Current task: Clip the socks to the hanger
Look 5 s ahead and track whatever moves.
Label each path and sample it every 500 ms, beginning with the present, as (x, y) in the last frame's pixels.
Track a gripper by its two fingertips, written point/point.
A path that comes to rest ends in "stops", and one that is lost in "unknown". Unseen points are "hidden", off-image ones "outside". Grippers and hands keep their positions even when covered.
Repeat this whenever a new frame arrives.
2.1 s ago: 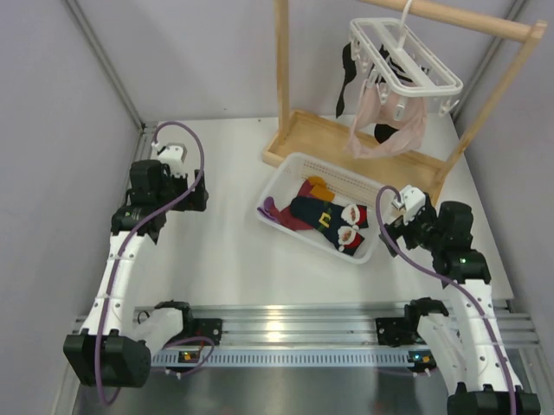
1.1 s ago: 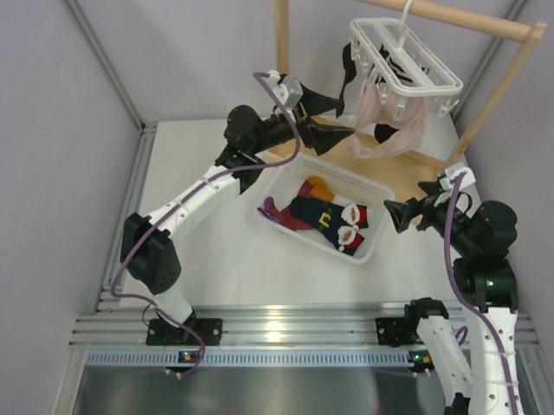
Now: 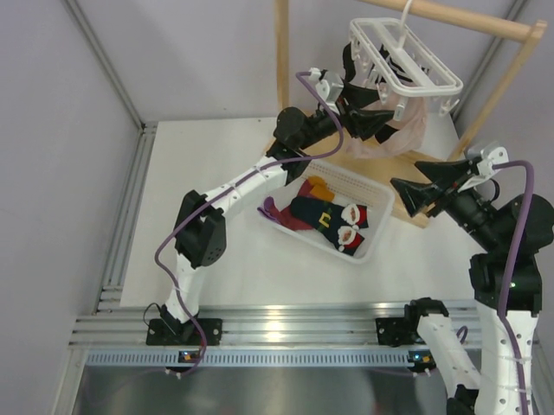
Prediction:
white clip hanger: (403, 61) (403, 61) (403, 61) (402, 59) (399, 58) (396, 58) (386, 54) (390, 54) (390, 54) (391, 54) (396, 55)
robot's left gripper: (385, 92)/(395, 110) (386, 96)/(390, 103) (381, 94)/(384, 98) (374, 104)/(377, 108) (378, 105)/(381, 109) (382, 105)/(385, 109) (385, 96)/(388, 101) (392, 103)/(395, 107) (396, 102)/(399, 106) stops
robot's right gripper: (393, 176)/(415, 161) (397, 154)/(414, 144) (393, 140)/(408, 133) (363, 122)/(380, 113) (382, 102)/(405, 101) (411, 94)/(431, 95) (428, 80)/(447, 81) (419, 93)/(441, 90) (403, 101)/(418, 100) (403, 96)/(417, 99) (401, 91)/(413, 95)

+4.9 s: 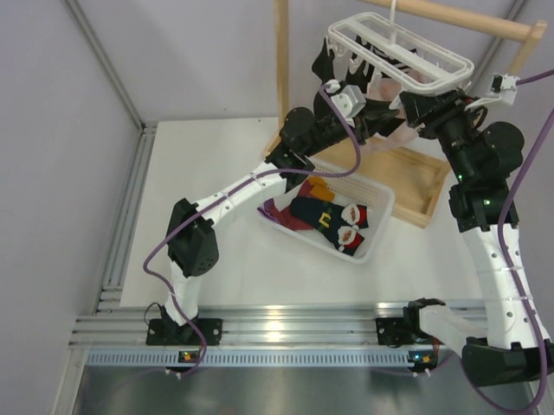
navy Santa sock: (333, 212) (333, 212) (333, 212) (333, 212) (333, 212) (333, 212) (333, 212) (333, 211) (349, 188) (344, 164) (355, 145)
robot's left gripper: (396, 106)/(398, 110) (397, 106)/(399, 111) (390, 112)/(400, 132) (321, 136)/(331, 157) (330, 196)/(335, 211) (353, 204)/(358, 220) (352, 209)/(354, 223) (352, 217)/(352, 217) (358, 174)/(358, 174) (353, 147)/(353, 147) (363, 131)/(363, 131)
robot's right gripper: (404, 92)/(416, 96) (402, 88)/(408, 91) (404, 87)/(406, 88) stops

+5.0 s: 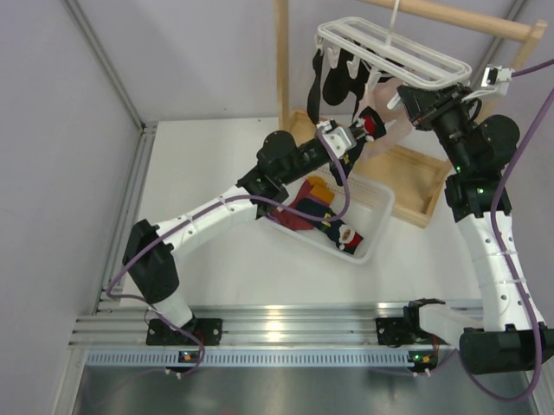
navy Santa sock: (356, 144) (361, 138) (365, 136) (368, 132) (370, 130) (368, 130) (365, 130) (362, 126) (377, 133) (368, 133) (365, 131)
robot's left gripper: (364, 129)/(364, 129) (370, 121)/(370, 121) (373, 118)/(373, 118) (378, 115)/(378, 115) (380, 112)/(380, 112) (381, 110)/(381, 110) (376, 111)/(376, 111) (365, 105)/(367, 107) (359, 111)/(366, 121) (372, 111)/(381, 124) (386, 107)/(398, 121)
robot's right gripper: (402, 86)/(404, 87) (402, 86)/(404, 87) (401, 87)/(403, 88) (400, 88)/(403, 88) (400, 88)/(403, 88) (395, 94)/(404, 96) (400, 110)/(416, 110) (435, 96)/(450, 97) (425, 91)/(434, 90) (410, 95)/(417, 92) (405, 97)/(412, 94)

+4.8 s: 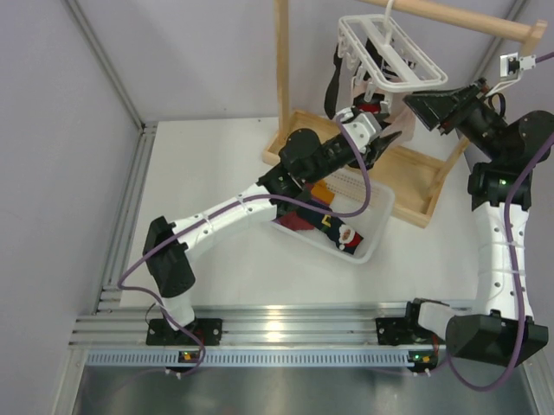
robot's left gripper: (388, 114)/(399, 130) (380, 105)/(392, 116) (370, 116)/(383, 128) (372, 97)/(386, 108) (381, 102)/(386, 107) (384, 105)/(389, 110) (385, 106)/(390, 112) (381, 105)/(392, 116) (381, 108)/(386, 112) (381, 106)/(386, 111) (383, 111)/(387, 116)
robot's right gripper: (405, 96)/(412, 93) (405, 98)/(412, 94) (405, 98)/(412, 94) (405, 98)/(412, 94) (389, 113)/(398, 106) (389, 104)/(397, 101) (388, 101)/(389, 101) (387, 98)/(388, 98) (383, 100)/(389, 99) (385, 99)/(402, 95) (379, 104)/(394, 99)

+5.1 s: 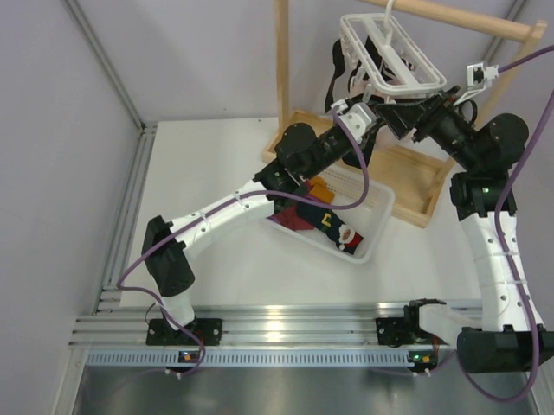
robot's left gripper: (384, 111)/(387, 115) (383, 111)/(387, 115) (367, 117)/(380, 134) (330, 175)/(336, 191) (348, 217)/(342, 231) (346, 231)/(338, 243) (342, 236)/(340, 239) (343, 217)/(343, 217) (336, 217)/(336, 217) (338, 221)/(336, 235) (355, 211)/(349, 231)
robot's right gripper: (377, 105)/(391, 100) (383, 99)/(385, 99) stops

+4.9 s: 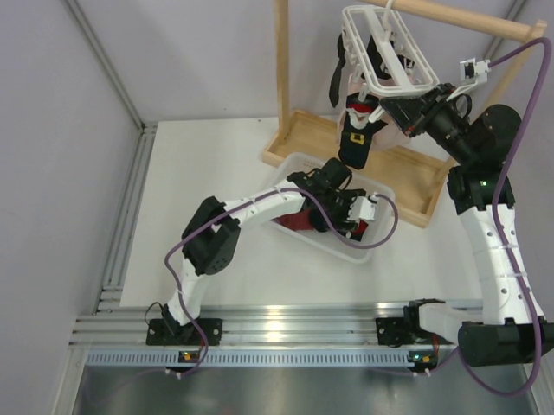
navy Santa sock: (335, 223) (335, 223) (335, 222) (336, 212) (338, 194) (343, 172) (349, 153) (351, 151) (353, 148) stops
robot's left gripper: (352, 212)/(347, 231) (356, 223)/(351, 242) (351, 232)/(351, 233) (348, 214)/(348, 214) (345, 181)/(345, 181) (343, 154)/(343, 154) (347, 136)/(347, 136) (350, 134)/(350, 134) (356, 130)/(356, 130) (360, 123)/(360, 123) (359, 124)/(359, 124)

